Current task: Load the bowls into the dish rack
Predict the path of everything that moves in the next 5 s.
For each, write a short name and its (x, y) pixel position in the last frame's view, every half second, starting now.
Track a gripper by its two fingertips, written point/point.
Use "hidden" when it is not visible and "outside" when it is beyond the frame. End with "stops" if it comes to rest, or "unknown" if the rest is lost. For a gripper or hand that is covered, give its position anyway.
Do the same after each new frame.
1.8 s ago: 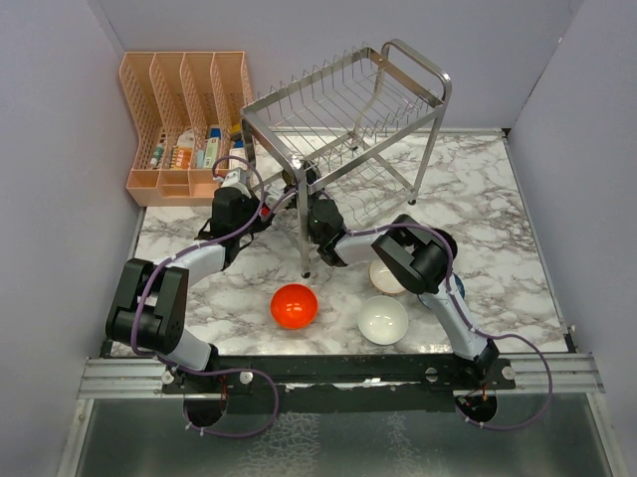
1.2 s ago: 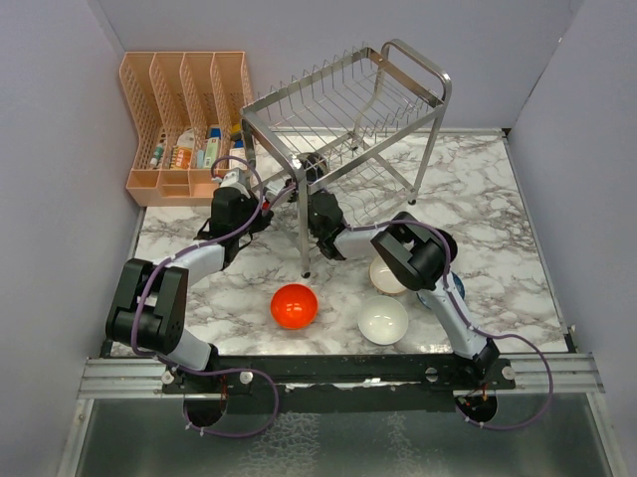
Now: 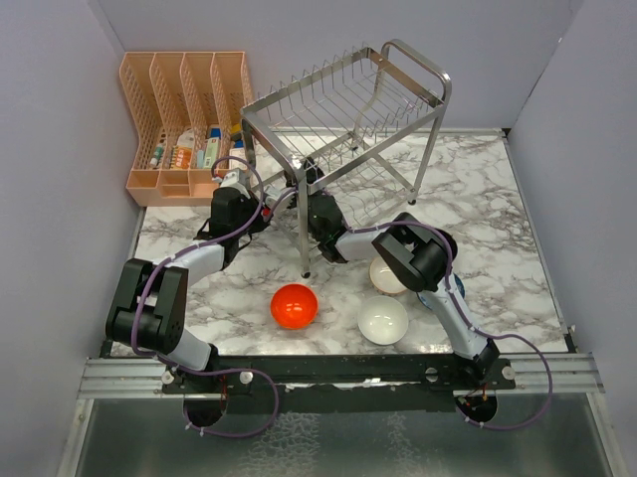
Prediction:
robot's left gripper: (272, 212)/(272, 212) (273, 211)/(273, 211) (275, 211)/(275, 211) (275, 210)/(275, 210) (275, 208)/(275, 208) (275, 206)/(275, 206) (274, 202)/(274, 202) (274, 203)/(275, 203) (264, 202)/(281, 197) (257, 206)/(284, 198) (257, 209)/(284, 201)
robot's right gripper: (301, 170)/(304, 161) (301, 172)/(309, 157) (302, 178)/(316, 162) (301, 179)/(319, 162) (304, 184)/(324, 166) (316, 202)/(336, 182) (329, 228)/(350, 209) (345, 244)/(370, 229) (368, 264)/(398, 260) (383, 290)/(415, 294) (417, 242)/(445, 256)

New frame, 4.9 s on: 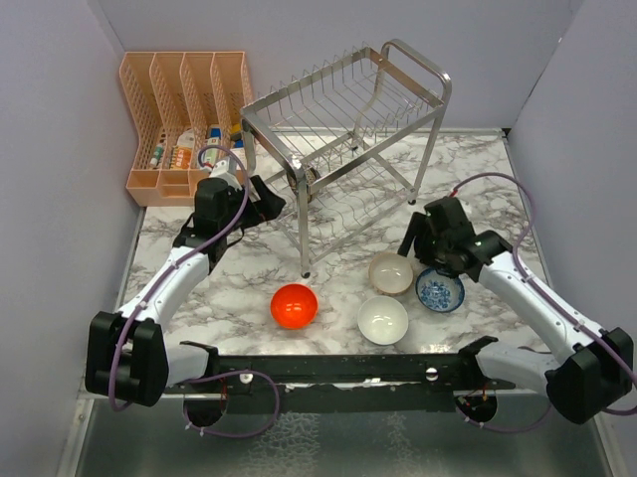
black bowl: (435, 245) (435, 245) (435, 245) (434, 245) (433, 239) (418, 220) (372, 201) (356, 168) (347, 165) (342, 180) (338, 171)
metal dish rack: (345, 154) (345, 154) (345, 154) (345, 154) (345, 154) (345, 154) (345, 152) (343, 148) (337, 140) stops
robot's left gripper: (257, 209)/(284, 200) (260, 211)/(287, 205) (261, 213)/(287, 207) stops
robot's right gripper: (402, 250)/(432, 261) (437, 245)/(459, 258) (448, 253)/(462, 262) (449, 256)/(454, 259) (453, 254)/(453, 254) (432, 222)/(432, 222) (388, 205)/(389, 205) (376, 167)/(376, 167) (369, 163)/(370, 163) (363, 178)/(363, 178) (360, 167)/(361, 167)

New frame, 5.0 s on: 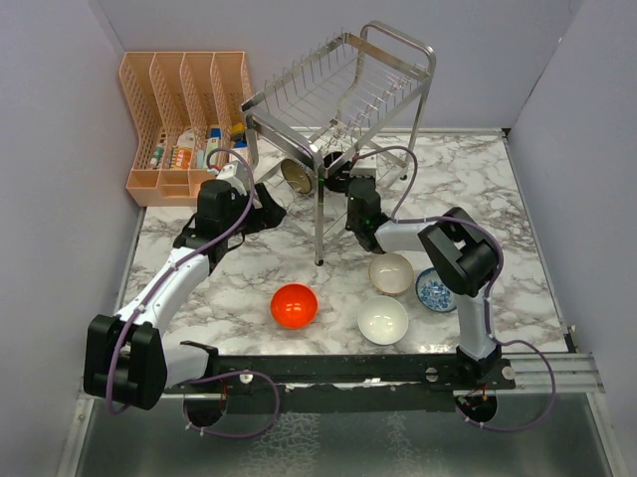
brown patterned bowl: (297, 176) (297, 176) (297, 176) (297, 176) (297, 176) (296, 176) (295, 176) (293, 177) (289, 189) stops
black bowl: (338, 172) (339, 157) (337, 155) (329, 154) (324, 155) (324, 157) (324, 158) (319, 160) (307, 166) (310, 165) (323, 160)
robot's left gripper: (260, 216)/(285, 210) (266, 210)/(283, 206) (276, 206)/(291, 202) (280, 208)/(295, 204) (281, 209)/(295, 206) (281, 209)/(295, 205) (281, 213)/(295, 210) stops
robot's right gripper: (360, 168)/(360, 168) (361, 154)/(361, 154) (356, 151)/(356, 151) (347, 150)/(347, 150) (338, 150)/(338, 150) (336, 154)/(336, 154) (333, 154)/(333, 154) (328, 156)/(328, 156) (315, 160)/(315, 160) (314, 161)/(317, 159) (320, 164)/(329, 159)

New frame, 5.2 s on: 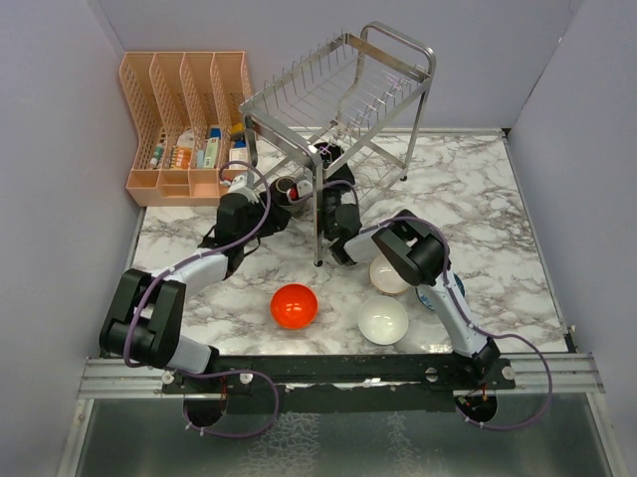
black bowl: (327, 158) (327, 158) (327, 158) (327, 158) (327, 158) (328, 160) (329, 169) (331, 177) stops
metal dish rack: (337, 140) (337, 140) (337, 140) (337, 140) (337, 140) (338, 142) (339, 151) (341, 160) stops
robot's left gripper: (278, 216)/(290, 213) (274, 219)/(287, 215) (271, 218)/(286, 213) (265, 220)/(283, 215) (263, 220)/(281, 215) (259, 221)/(277, 216) stops
robot's right gripper: (327, 162)/(340, 156) (333, 166)/(347, 159) (339, 175)/(353, 166) (335, 202)/(349, 191) (325, 225)/(337, 215) (326, 233)/(337, 224) (311, 246)/(322, 238) (296, 260)/(307, 252) (313, 244)/(327, 237) (335, 224)/(347, 221) (335, 204)/(345, 200)

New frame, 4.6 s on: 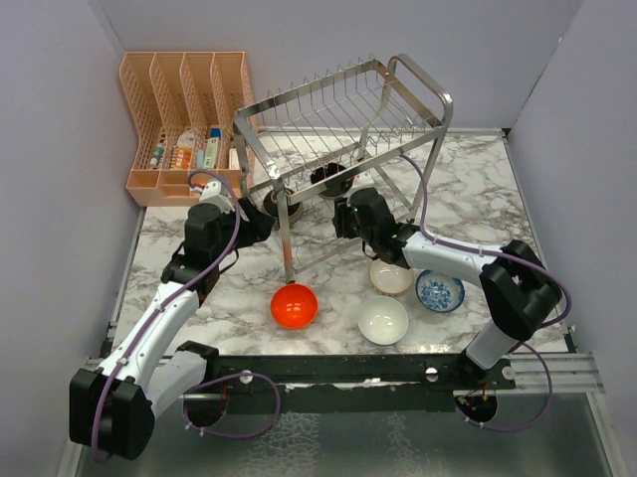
black bowl: (331, 181) (331, 181) (332, 175) (333, 168) (333, 168) (333, 168) (333, 168) (337, 168) (343, 168) (335, 156) (340, 148)
metal dish rack: (341, 164) (341, 164) (344, 158) (346, 152) stops
robot's right gripper: (336, 218)/(347, 216) (334, 199)/(345, 196) (337, 181)/(349, 179) (342, 187)/(353, 188) (340, 194)/(350, 197) (338, 170)/(351, 179) (343, 177)/(354, 186) (348, 181)/(349, 181) (356, 180)/(356, 180) (357, 150)/(357, 150) (357, 145)/(357, 145)

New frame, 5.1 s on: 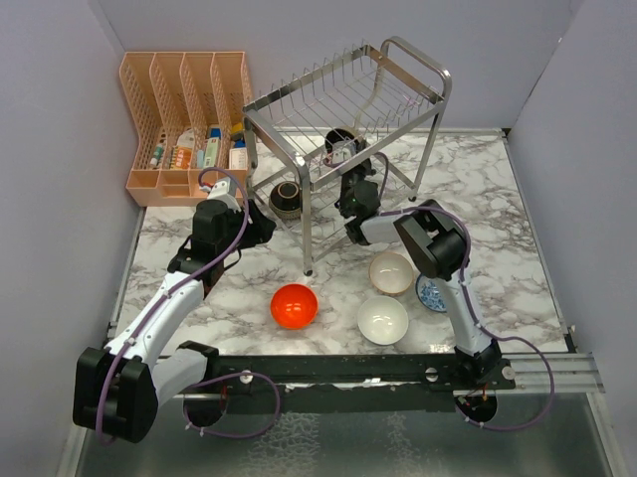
black bowl: (342, 146) (345, 148) (342, 152) (336, 158) (331, 162) (326, 165) stops
robot's left gripper: (256, 226)/(273, 222) (256, 226)/(273, 222) (256, 226)/(273, 222) (256, 226)/(273, 222) (256, 226)/(273, 222) (256, 226)/(274, 222) (256, 226)/(274, 222) (256, 226)/(274, 222) (256, 225)/(276, 220) (261, 218)/(279, 213) (267, 206)/(281, 202)
robot's right gripper: (360, 141)/(360, 141) (358, 144)/(358, 144) (353, 149)/(353, 149) (349, 149)/(349, 149) (339, 153)/(339, 152) (331, 158)/(334, 156) (321, 166)/(332, 155) (326, 159)/(343, 147) (336, 170)/(357, 157) (339, 193)/(361, 179) (325, 227)/(347, 211)

